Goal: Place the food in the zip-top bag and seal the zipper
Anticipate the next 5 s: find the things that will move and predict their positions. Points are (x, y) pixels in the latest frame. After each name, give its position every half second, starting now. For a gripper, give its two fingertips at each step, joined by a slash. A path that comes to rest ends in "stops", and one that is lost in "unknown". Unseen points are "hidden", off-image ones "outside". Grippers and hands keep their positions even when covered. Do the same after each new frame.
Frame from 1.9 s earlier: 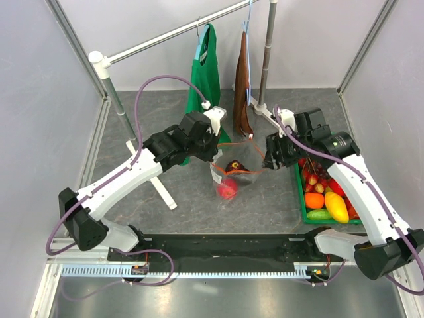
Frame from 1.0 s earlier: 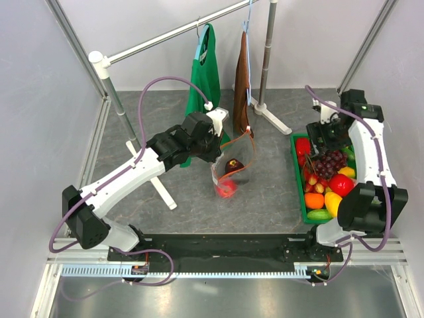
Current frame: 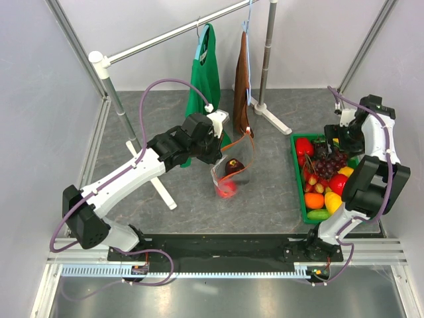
bunch of red grapes: (329, 164) (329, 165) (326, 165) (327, 160) (321, 140) (279, 126) (242, 143) (237, 157) (241, 167) (244, 172) (244, 172)
green shirt on hanger: (205, 95) (205, 95) (205, 95) (205, 95) (205, 95) (204, 93) (203, 92) (202, 88) stops
robot's right gripper: (327, 157)/(349, 157) (323, 165)/(343, 166) (329, 164)/(335, 164) (335, 159)/(335, 159) (334, 138)/(334, 138) (279, 114)/(279, 114) (247, 138)/(247, 138) (243, 158)/(243, 158) (238, 168)/(248, 152) (255, 166)/(267, 159) (263, 170)/(263, 170)

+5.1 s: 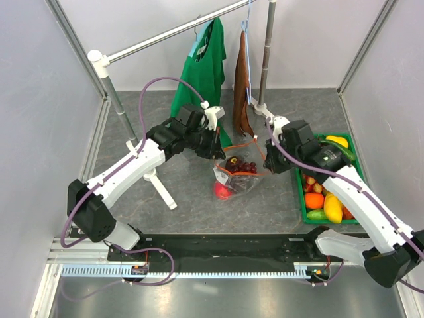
bunch of red grapes: (244, 172) (252, 174) stops
dark green cucumber: (340, 148) hidden (340, 148) (339, 148) (339, 147) (331, 140) (291, 116) (261, 127) (247, 154) (242, 164) (242, 164)
small red apple: (223, 189) (236, 193) stops
dark maroon fruit with yellow top: (234, 165) (243, 166) stops
robot's right gripper: (265, 165)/(265, 165) (265, 166)/(282, 155) (329, 160)/(351, 154) (340, 154)/(353, 147) (335, 146)/(343, 141) (339, 145)/(343, 142) (301, 100)/(305, 98) (243, 127)/(244, 122) (244, 157)/(244, 152) (250, 161)/(251, 135) (312, 139)/(326, 133)

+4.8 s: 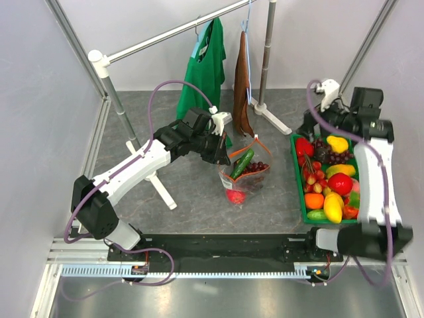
large red tomato: (340, 184) (340, 184) (340, 184) (341, 181) (343, 177) (336, 159) (288, 141) (247, 159) (238, 171) (236, 178) (237, 179)
robot's right gripper: (297, 131)/(313, 119) (334, 162)/(353, 154) (335, 183)/(354, 175) (327, 190)/(346, 182) (330, 187)/(347, 180) (332, 163)/(348, 156) (272, 141)/(279, 126) (242, 172)/(245, 152) (237, 184)/(240, 161) (276, 152)/(291, 137) (330, 156)/(347, 150)

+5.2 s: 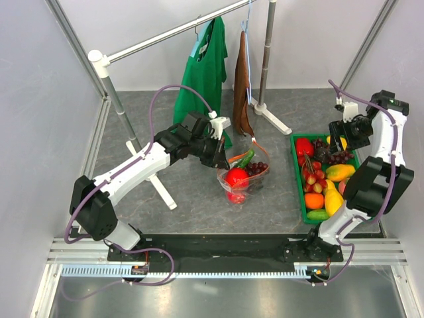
dark purple avocado-like fruit: (321, 154) (322, 155) (322, 156) (323, 156) (323, 157) (324, 158) (326, 159) (315, 145) (284, 135) (251, 150) (250, 162)
robot's right gripper: (329, 154)/(346, 150) (318, 154)/(336, 154) (316, 157)/(329, 158) (322, 151)/(331, 152) (326, 141)/(337, 141) (313, 156)/(332, 155) (316, 159)/(333, 159) (319, 151)/(332, 151) (268, 126)/(275, 119) (242, 157)/(247, 145) (247, 166)/(255, 147)

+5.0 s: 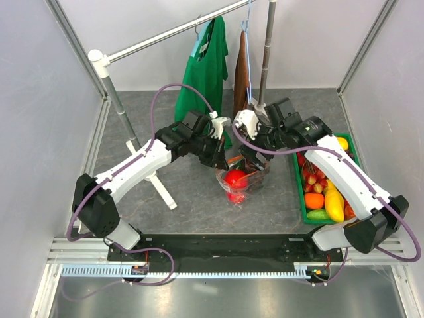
large red tomato: (235, 180) (233, 179) (234, 181) (242, 194) (240, 192) (235, 180) (235, 180) (238, 186) (240, 186) (242, 184) (242, 183)
dark purple avocado-like fruit: (250, 162) (248, 168) (249, 168) (250, 174) (251, 172) (251, 172) (249, 170) (248, 173) (248, 173) hidden hidden
small red apple: (236, 193) (236, 194) (235, 197) (241, 199) (239, 195) (230, 182) (228, 185) (229, 192) (230, 194) stops
green shirt on hanger: (202, 87) (202, 87) (203, 91) (205, 93) stops
brown towel: (242, 86) (242, 86) (242, 86) (242, 86) (244, 86) (249, 84) stops
light blue wire hanger: (248, 56) (248, 56) (248, 56) (248, 56) (250, 56) (259, 53) (261, 51) stops
robot's left gripper: (228, 168)/(228, 168) (228, 168)/(228, 168) (234, 167)/(234, 167) (241, 172)/(246, 176) (239, 172)/(239, 172) (256, 158)/(256, 158) (250, 160)/(254, 164) (249, 167)/(253, 171) (249, 169)/(255, 174) (250, 167)/(258, 174) (252, 169)/(252, 169)
robot's right gripper: (247, 165)/(256, 146) (264, 151)/(277, 141) (263, 160)/(263, 160) (257, 167)/(257, 167) (260, 167)/(260, 167) (260, 167)/(260, 167) (260, 163)/(260, 163) (259, 158)/(259, 158) (258, 156)/(258, 156) stops

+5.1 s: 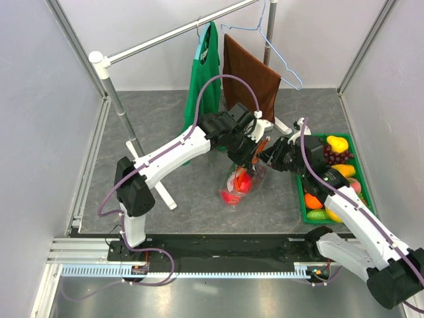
clear zip-top bag with orange zipper: (244, 178) (228, 187) (226, 190) (224, 200) (224, 197) stops
bunch of red grapes: (253, 179) (239, 192) (234, 196) (232, 208) (232, 206) stops
dark green cucumber: hidden (238, 178) (237, 184) (237, 194) (235, 189) (235, 187) (236, 189) (237, 191) (241, 191) stops
large red tomato: (242, 182) (213, 191) (209, 193) (206, 195) (206, 193) stops
dark purple avocado-like fruit: hidden (231, 184) (227, 189) (226, 198) (226, 196) stops
small red apple: (231, 195) (214, 203) (210, 198) (210, 203) (210, 199) hidden hidden hidden (211, 200) stops
robot's left gripper: (250, 169)/(250, 169) (227, 177)/(227, 177) (221, 186)/(221, 186) (221, 188)/(221, 188) (225, 185)/(224, 187) (259, 171)/(257, 182) (264, 178)/(262, 193) (261, 187)/(261, 189) (247, 183)/(247, 185) (238, 174)/(238, 187) (255, 178)/(255, 189)
robot's right gripper: (258, 154)/(261, 156) (265, 167)/(281, 151) (261, 192)/(267, 174) (257, 193)/(258, 184) (256, 188)/(256, 188) (257, 188)/(257, 188) stops

